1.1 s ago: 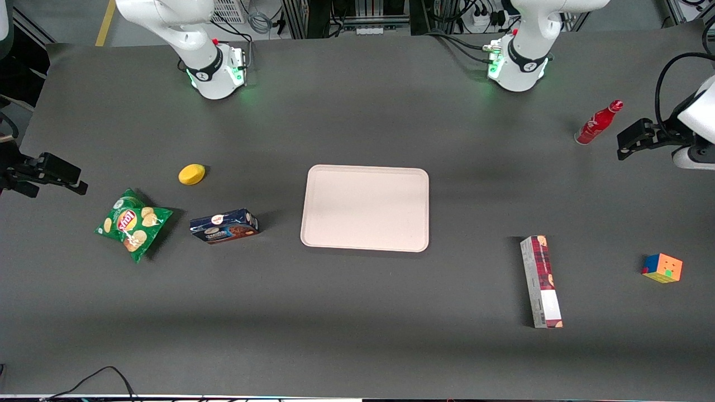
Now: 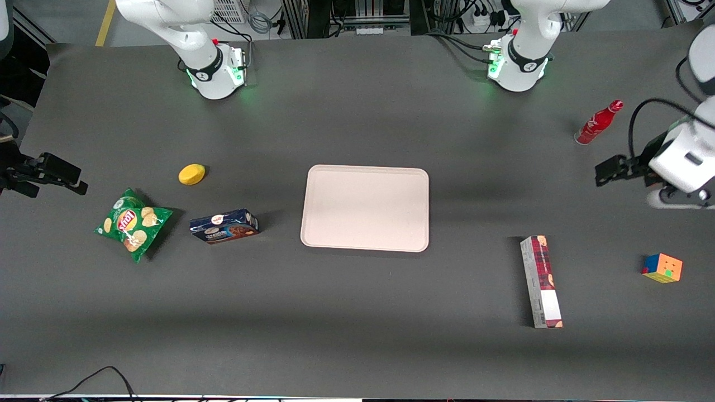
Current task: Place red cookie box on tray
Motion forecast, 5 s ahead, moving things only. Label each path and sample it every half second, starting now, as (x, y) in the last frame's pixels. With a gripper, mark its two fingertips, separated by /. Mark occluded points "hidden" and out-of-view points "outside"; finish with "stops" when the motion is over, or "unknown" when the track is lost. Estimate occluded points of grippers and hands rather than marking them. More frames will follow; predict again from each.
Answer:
red cookie box: (541, 281) (541, 281) (541, 281) (541, 281) (541, 281) (540, 281) (524, 273) (477, 252) (430, 232) (409, 218) (410, 211)
gripper: (598, 183)/(643, 182) (573, 220)/(613, 220) (541, 251)/(576, 252) (523, 270)/(555, 270) (525, 277)/(557, 278) (532, 278)/(543, 279) (527, 269)/(535, 270) (473, 234)/(482, 234) (417, 221)/(425, 222) (405, 218)/(413, 218) (411, 209)/(418, 210)

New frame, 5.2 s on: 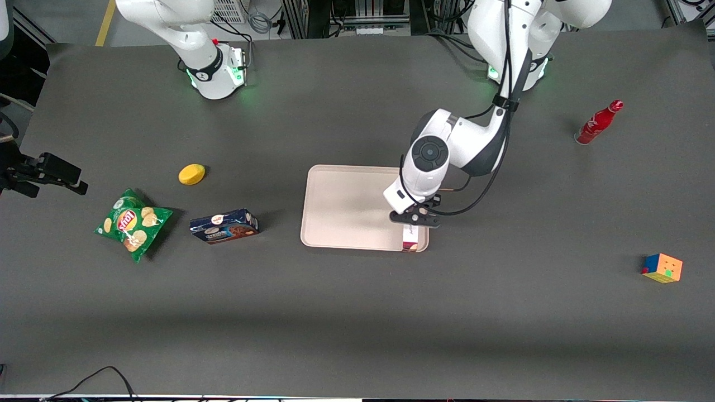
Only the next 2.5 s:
gripper: (409, 207)/(416, 208) (408, 203)/(415, 203) (400, 201)/(422, 203) (416, 207)/(448, 206) (522, 202)/(559, 200) (600, 168)/(646, 168)

